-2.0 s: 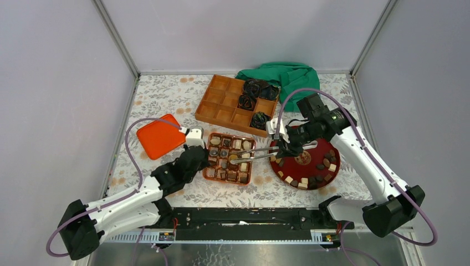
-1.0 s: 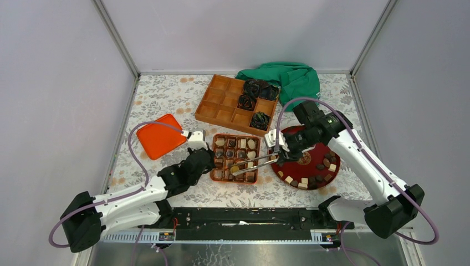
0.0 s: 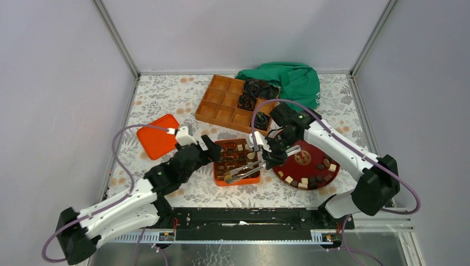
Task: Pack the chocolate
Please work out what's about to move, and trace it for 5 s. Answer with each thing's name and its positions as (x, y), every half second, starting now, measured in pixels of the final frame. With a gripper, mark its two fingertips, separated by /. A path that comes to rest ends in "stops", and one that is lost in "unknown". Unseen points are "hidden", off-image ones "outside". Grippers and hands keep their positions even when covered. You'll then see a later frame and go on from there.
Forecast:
metal tongs: (263, 163) (255, 161) (253, 159) (253, 160) (253, 160) (266, 148) (300, 137) (314, 131) stops
caramel-coloured chocolate piece: (228, 177) (222, 175) (221, 177) (221, 178) (221, 178) (221, 178) (221, 178) (221, 178) (221, 178) (220, 177) (214, 173)
robot's left gripper: (203, 150)/(220, 146) (186, 147)/(205, 144) (187, 148)/(205, 145) (187, 150)/(206, 147) (188, 150)/(206, 148) (193, 151)/(211, 149) (202, 153)/(218, 151) (209, 154)/(214, 153) (213, 155)/(215, 154) (215, 154)/(215, 154) (209, 142)/(209, 142)
robot's right gripper: (266, 168)/(264, 162) (257, 164)/(255, 159) (256, 164)/(255, 159) (256, 163)/(255, 158) (255, 166)/(254, 159) (259, 163)/(258, 157) (306, 139)/(309, 135) (310, 135)/(314, 132) stops

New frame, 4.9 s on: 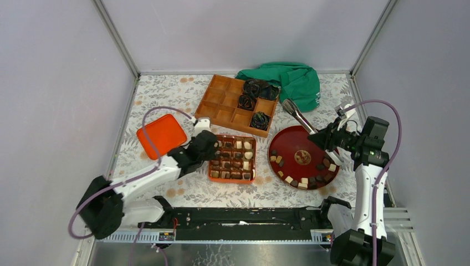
metal tongs: (312, 132) (313, 131) (314, 132) (314, 132) (314, 132) (314, 132) (314, 132) (334, 128) (350, 131) (345, 142) (342, 146)
robot's left gripper: (211, 149)/(211, 149) (212, 142)/(212, 142) (217, 143)/(217, 143) (218, 144)/(218, 144) (217, 145)/(217, 145) (207, 153)/(207, 153) (204, 153)/(212, 151) (205, 137)/(220, 138) (214, 145)/(227, 149) (213, 144)/(227, 148) (201, 138)/(220, 141)
robot's right gripper: (308, 136)/(312, 133) (309, 135)/(312, 132) (309, 136)/(313, 133) (310, 136)/(313, 134) (310, 136)/(313, 134) (310, 136)/(313, 134) (310, 136)/(314, 133) (326, 130)/(332, 128) (347, 136)/(355, 135) (343, 143)/(352, 143) (340, 148)/(355, 147)

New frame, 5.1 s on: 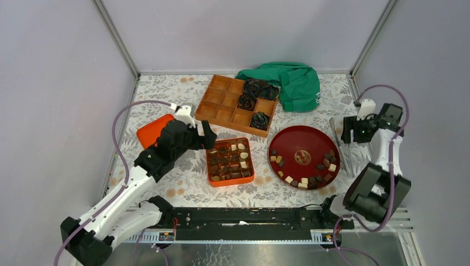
orange square lid: (162, 137) (162, 137) (162, 137) (161, 135) (157, 135) (176, 127) (233, 138) (261, 146) (266, 148) (265, 153) (251, 153)
robot's left gripper: (197, 133)/(216, 135) (177, 123)/(183, 120) (175, 121)/(181, 119) (177, 126)/(177, 126) (173, 123)/(173, 123) (189, 124)/(189, 124) (233, 141)/(233, 141) (258, 150)/(258, 150) (260, 149)/(260, 149) (234, 121)/(243, 135) (199, 135)/(214, 141)
robot's right gripper: (342, 138)/(358, 136) (317, 130)/(329, 124) (316, 130)/(328, 125) (316, 131)/(328, 125) (316, 132)/(327, 126) (311, 140)/(322, 126) (297, 140)/(300, 114) (286, 142)/(284, 116) (280, 142)/(279, 139) (282, 153)/(281, 151) (266, 152)/(266, 151)

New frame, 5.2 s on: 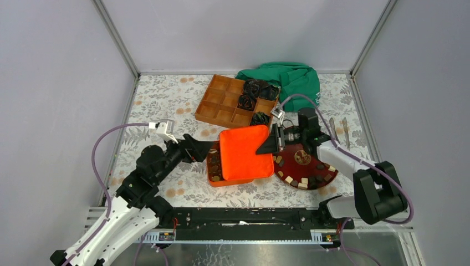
orange chocolate box: (230, 162) (230, 162) (230, 162) (230, 162) (232, 162) (236, 161) (243, 159) (247, 157) stops
orange square lid: (246, 153) (233, 156) (226, 157) (228, 157) (231, 157) (236, 156) (242, 154) (247, 153) stops
robot's left gripper: (198, 141)/(213, 142) (198, 151)/(214, 148) (198, 156)/(213, 153) (201, 159)/(216, 156) (204, 161)/(218, 158) (207, 161)/(222, 159) (211, 163)/(225, 161) (216, 161)/(229, 159) (220, 160)/(232, 158) (221, 161)/(234, 159) (224, 158)/(236, 156)
robot's right gripper: (256, 152)/(257, 152) (234, 155)/(234, 156) (233, 155)/(234, 156) (235, 155)/(236, 155) (238, 155)/(239, 156) (242, 153)/(245, 155) (247, 152)/(251, 153) (251, 150)/(258, 152) (255, 151)/(262, 152) (259, 148)/(265, 149) (264, 146)/(272, 146)

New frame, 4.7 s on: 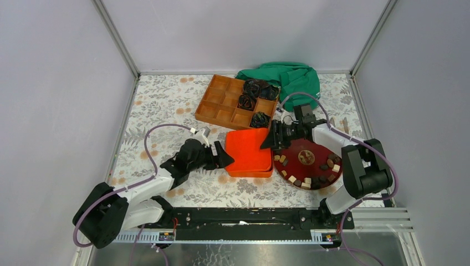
robot's left gripper: (221, 160)/(234, 159) (225, 157)/(236, 156) (226, 158)/(238, 157) (224, 158)/(237, 156) (218, 154)/(233, 152) (210, 154)/(226, 153) (204, 148)/(216, 147) (210, 156)/(214, 155) (217, 157)/(220, 156) (213, 154)/(221, 152) (213, 156)/(228, 154)

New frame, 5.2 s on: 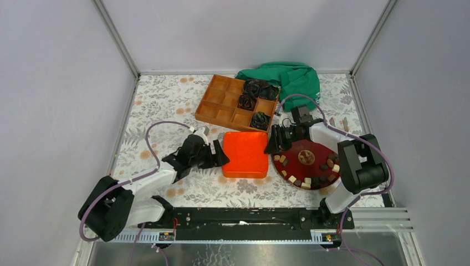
robot's left gripper: (215, 161)/(229, 158) (217, 159)/(228, 157) (220, 158)/(229, 156) (220, 158)/(229, 156) (220, 159)/(227, 158) (220, 165)/(227, 163) (222, 171)/(229, 169) (231, 179)/(239, 178) (223, 134)/(224, 134) (220, 151)/(220, 151) (202, 118)/(222, 123)
robot's right gripper: (265, 152)/(268, 152) (264, 146)/(271, 145) (272, 141)/(274, 132) (260, 136)/(260, 133) (257, 141)/(257, 138) (263, 140)/(265, 135) (268, 147)/(269, 145) (263, 139)/(264, 136) (273, 136)/(274, 132) (278, 140)/(279, 136) (296, 132)/(307, 116)

